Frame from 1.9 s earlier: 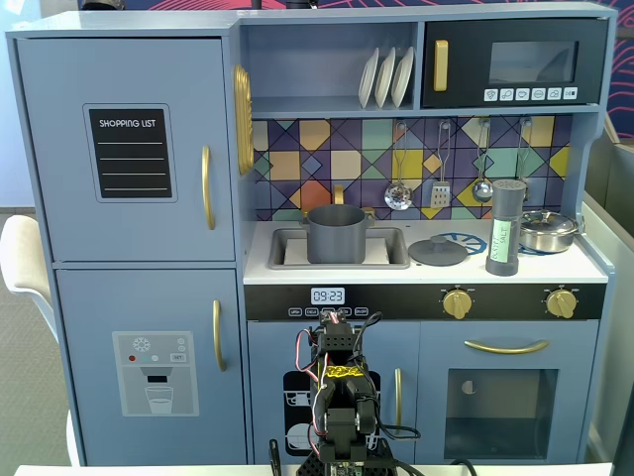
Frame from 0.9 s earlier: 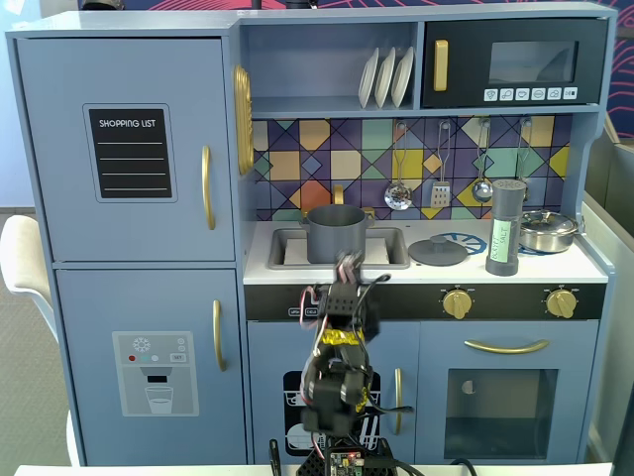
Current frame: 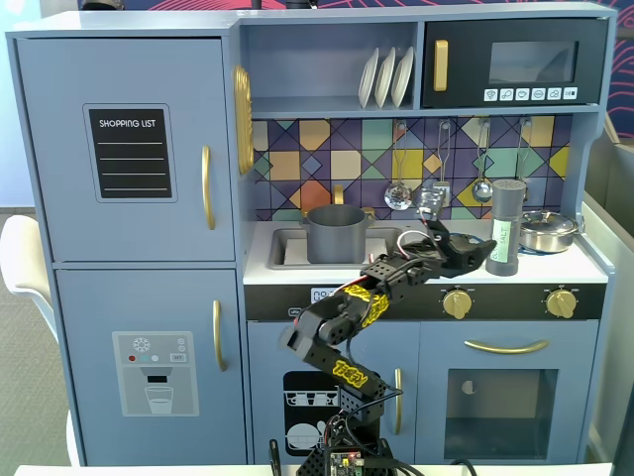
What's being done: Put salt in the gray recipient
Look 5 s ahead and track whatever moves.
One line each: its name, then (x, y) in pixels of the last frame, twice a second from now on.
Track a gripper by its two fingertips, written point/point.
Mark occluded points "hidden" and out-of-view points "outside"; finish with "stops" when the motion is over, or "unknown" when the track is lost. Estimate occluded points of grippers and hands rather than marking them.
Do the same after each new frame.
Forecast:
gray salt shaker with green label: (505, 228) (505, 228) (505, 228) (505, 228) (443, 195) (380, 163) (327, 156) (314, 162) (315, 166) (304, 160) (322, 180)
black robot gripper: (496, 242)/(460, 241) (514, 230)/(479, 233) (530, 223)/(494, 225) (530, 219)/(493, 220) (458, 195)/(435, 185) (385, 171)/(376, 150) (328, 165)/(338, 144) (310, 172)/(331, 154) (311, 176)/(333, 158) (299, 171)/(319, 153) (316, 188)/(336, 170)

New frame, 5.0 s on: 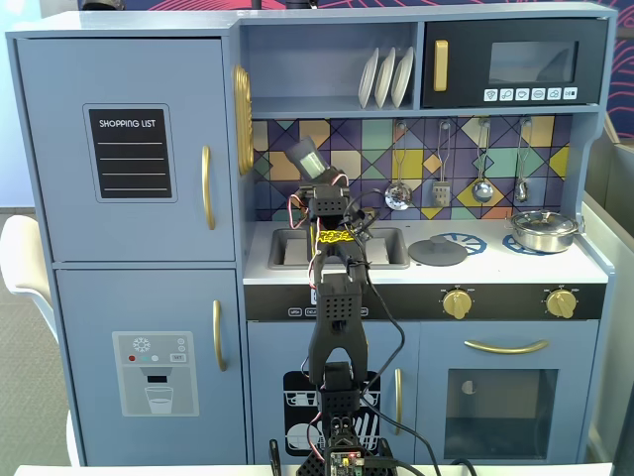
gray salt shaker with green label: (322, 180) (301, 145) (439, 169) (476, 195) (500, 217) (506, 226) stops
black robot gripper: (316, 188)/(336, 170) (299, 157)/(313, 136) (457, 171)/(427, 161) (497, 189)/(462, 188) (521, 207)/(486, 209) (528, 217)/(492, 219) (501, 232)/(467, 230) (455, 252)/(424, 248) (408, 273)/(381, 265) (341, 316)/(333, 316) (336, 333)/(331, 333)

